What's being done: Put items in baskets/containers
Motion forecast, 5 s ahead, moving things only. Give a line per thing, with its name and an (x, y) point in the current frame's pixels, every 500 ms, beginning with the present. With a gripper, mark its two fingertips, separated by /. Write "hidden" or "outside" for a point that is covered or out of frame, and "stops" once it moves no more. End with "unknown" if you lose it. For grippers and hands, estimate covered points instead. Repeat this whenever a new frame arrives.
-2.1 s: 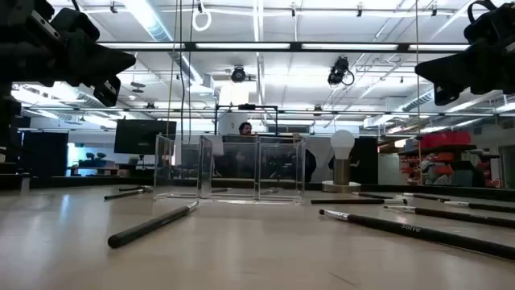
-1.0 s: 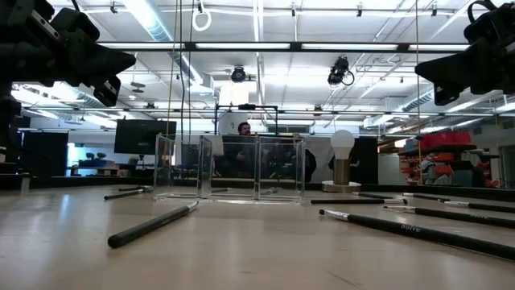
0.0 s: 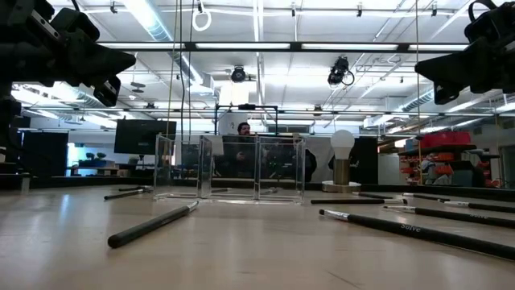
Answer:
robot's right gripper: (418, 67)/(416, 69) (422, 23)/(420, 26) (404, 31)/(402, 34) (370, 83)/(370, 85) (343, 136)/(350, 139) (350, 178)/(365, 177) (354, 198)/(367, 196) (361, 204)/(371, 203) (368, 206)/(371, 205) (368, 206)/(368, 206) (360, 197)/(360, 197)

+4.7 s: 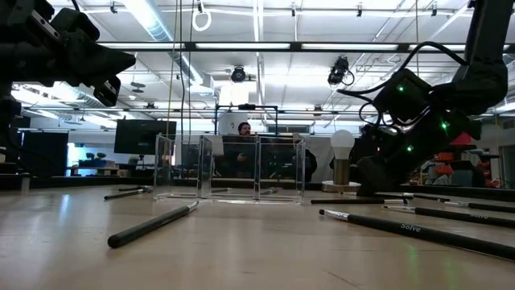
thin black makeup brush: (375, 194) (372, 186) (349, 154) (311, 88) (300, 61) (297, 46) (291, 34) (273, 33) (256, 33) (227, 56) (190, 95)
robot's left gripper: (133, 61)/(133, 60) (133, 61)/(133, 60) (134, 60)/(133, 60) (142, 55)/(142, 55) (166, 56)/(164, 55) (233, 45)/(225, 29) (277, 17)/(277, 3) (276, 2)/(276, 1) (264, 5)/(264, 4) (204, 24)/(204, 22) (202, 67)/(202, 66)
robot's right gripper: (365, 204)/(365, 204) (349, 182)/(349, 182) (332, 151)/(332, 151) (295, 72)/(295, 72) (277, 30)/(277, 31) (278, 25)/(277, 26) (279, 21)/(278, 22) (278, 23)/(278, 24) (293, 68)/(291, 74) (296, 72)/(295, 79) (290, 77)/(290, 83)

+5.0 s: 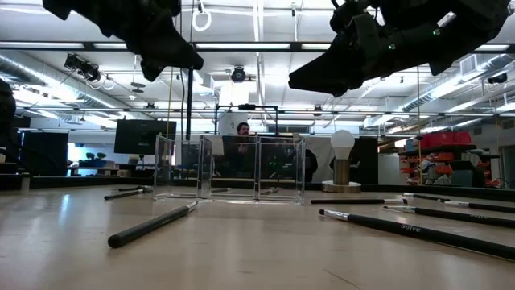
thin black makeup brush: (190, 95) (186, 134) (188, 156) (189, 160) stops
slim black brush with silver ferrule: (426, 197) (426, 197) (426, 197) (426, 197) (426, 197) (426, 197) (426, 197) (410, 171) (383, 127) (356, 84) (340, 60)
robot's left gripper: (202, 67)/(202, 66) (206, 117)/(206, 116) (206, 121)/(209, 114) (208, 67)/(207, 54) (208, 72)/(208, 65) (225, 84)/(227, 79) (230, 69)/(231, 64) (229, 49)/(229, 43) (214, 29)/(213, 19) (241, 30)/(242, 20) outside
robot's right gripper: (290, 77)/(290, 83) (290, 74)/(289, 81) (290, 74)/(289, 81) (308, 68)/(305, 76) (401, 145)/(406, 148) (404, 176)/(423, 178) (407, 197)/(421, 197) (414, 203)/(415, 203) (378, 183)/(378, 183) (333, 68)/(333, 68) (318, 0)/(318, 1)

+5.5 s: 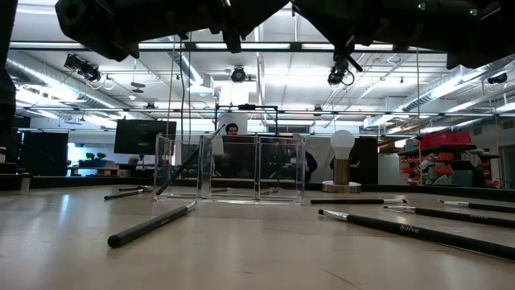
slim black brush with silver ferrule: (323, 37) (322, 37) (317, 41) (302, 49) (278, 62) (258, 96) (238, 131) (241, 114) (267, 102) (282, 139) (288, 153)
robot's left gripper: outside outside outside (289, 2)/(289, 2) (265, 19)/(265, 18) (243, 76)/(243, 76) (247, 97)/(248, 96) (251, 83)/(251, 82) (279, 49)/(279, 48) (290, 96)/(291, 94) (285, 104)/(291, 96)
robot's right gripper: (297, 3)/(296, 4) (295, 9)/(295, 10) (295, 11)/(295, 11) (297, 28)/(297, 29) (333, 30)/(333, 34) (327, 56)/(327, 58) (325, 49)/(325, 52) stops

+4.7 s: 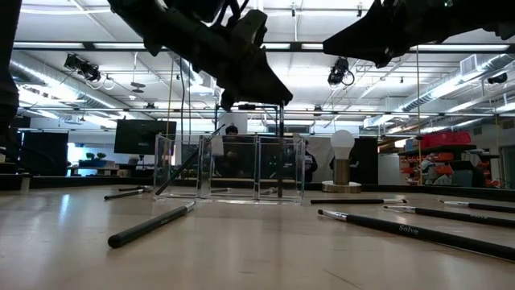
slim black brush with silver ferrule: (281, 148) (292, 156) stops
thick fluffy makeup brush: hidden hidden hidden hidden hidden hidden (6, 187) (126, 126) (228, 79) (242, 101) (246, 140)
robot's left gripper: (287, 102)/(290, 97) (284, 80)/(289, 71) (204, 27)/(202, 17) outside outside outside outside (147, 126)/(149, 123) (252, 65)/(255, 63) (251, 92)/(253, 90) (254, 134)/(257, 131)
robot's right gripper: (324, 46)/(324, 49) (324, 46)/(324, 49) (321, 58)/(321, 61) (317, 66)/(317, 68) (317, 65)/(317, 67) (316, 64)/(317, 66) (317, 65)/(317, 67) (316, 60)/(316, 63) (315, 59)/(316, 62) (315, 57)/(315, 60) (314, 51)/(314, 54)

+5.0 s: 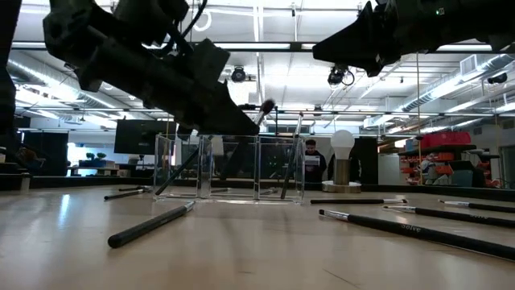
thick fluffy makeup brush: (246, 140) (242, 154) (240, 158) stops
small-tipped black makeup brush: (484, 207) (484, 207) (484, 207) (484, 207) (484, 207) (483, 207) (481, 203) (473, 185) (465, 168) (442, 124) (395, 41)
robot's left gripper: (254, 134)/(257, 131) (253, 139)/(258, 134) (256, 82)/(259, 67) (242, 57)/(243, 47) (236, 75)/(238, 67) (236, 76)/(237, 69) (234, 77)/(236, 71) (234, 78)/(236, 72) (235, 77)/(237, 70) (245, 50)/(244, 42) (276, 21)/(275, 11)
robot's right gripper: (314, 51)/(314, 54) (314, 51)/(314, 54) (327, 45)/(327, 48) (440, 142)/(439, 145) (492, 186)/(489, 185) (476, 216)/(477, 210) (476, 217)/(477, 216) (470, 213)/(470, 213) (458, 191)/(458, 191) (413, 117)/(413, 118) outside/(356, 0)

